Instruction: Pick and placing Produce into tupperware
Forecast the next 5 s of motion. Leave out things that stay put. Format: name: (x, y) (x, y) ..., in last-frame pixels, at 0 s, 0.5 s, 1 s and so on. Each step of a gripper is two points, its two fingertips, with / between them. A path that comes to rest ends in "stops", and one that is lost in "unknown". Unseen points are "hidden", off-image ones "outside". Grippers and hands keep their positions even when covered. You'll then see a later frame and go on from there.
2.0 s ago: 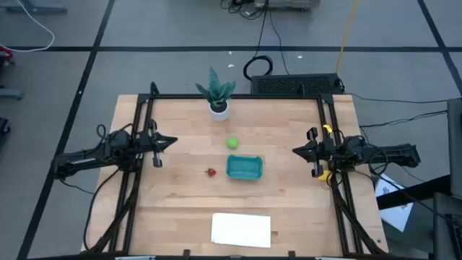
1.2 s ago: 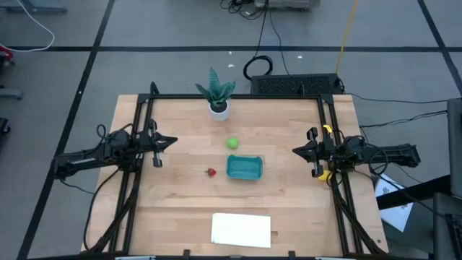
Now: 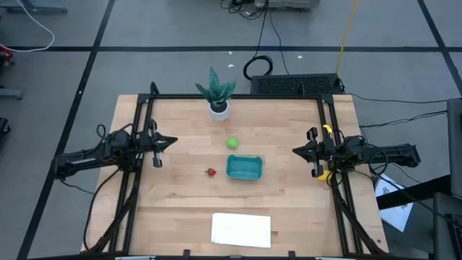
robot's right gripper: (295, 149)/(295, 149) (295, 149)/(295, 149) (295, 149)/(295, 149) (295, 149)/(295, 149) (296, 148)/(296, 148) (293, 145)/(293, 145) (290, 143)/(290, 143) (289, 143)/(289, 138) (291, 140)/(295, 130) (305, 158)/(305, 147) (314, 169)/(311, 159)

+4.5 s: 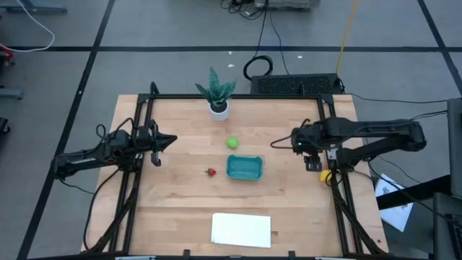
robot's right gripper: (305, 158)/(305, 147) (314, 169)/(311, 159) (316, 173)/(312, 163) (315, 170)/(311, 160) (315, 168)/(316, 158) (321, 171)/(320, 160) (318, 180)/(319, 170) (323, 179)/(325, 167) stops

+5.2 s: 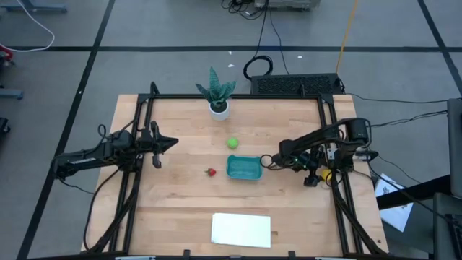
yellow lemon: (325, 176) (325, 176) (325, 176) (325, 176) (325, 176) (325, 176) (326, 177) (320, 176) (320, 176) (315, 175) (307, 174)
robot's right gripper: (324, 179)/(326, 166) (324, 180)/(326, 167) (325, 181)/(328, 167) (327, 183)/(329, 172) (323, 183)/(326, 171) (322, 184)/(325, 172) (323, 181)/(325, 174) (319, 179)/(321, 171) (321, 180)/(323, 172) (319, 179)/(321, 171) (304, 177)/(307, 169)

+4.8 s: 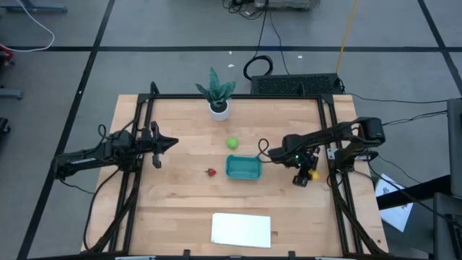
yellow lemon: (312, 175) (300, 172) (292, 167) (261, 152) (249, 155) (244, 159) (243, 160) (238, 164) stops
robot's right gripper: (312, 178)/(315, 170) (300, 175)/(303, 168) (292, 173)/(294, 165) (258, 155)/(259, 147) (242, 152)/(242, 146) (245, 162)/(245, 155) (242, 161)/(241, 154) (238, 168)/(238, 162) stops

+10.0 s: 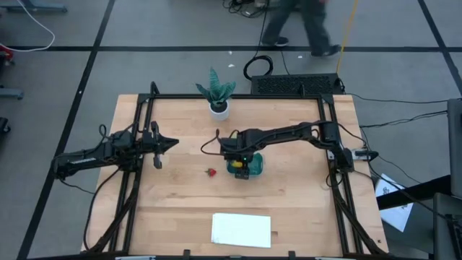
robot's right gripper: (239, 171)/(241, 158) (240, 165)/(242, 152) (239, 159)/(239, 159) (237, 142)/(237, 142) (263, 114)/(263, 114) (288, 123)/(288, 123) (291, 137)/(291, 137) (289, 139)/(289, 139) (294, 142)/(294, 142) (296, 145)/(296, 145) (294, 146)/(294, 146)

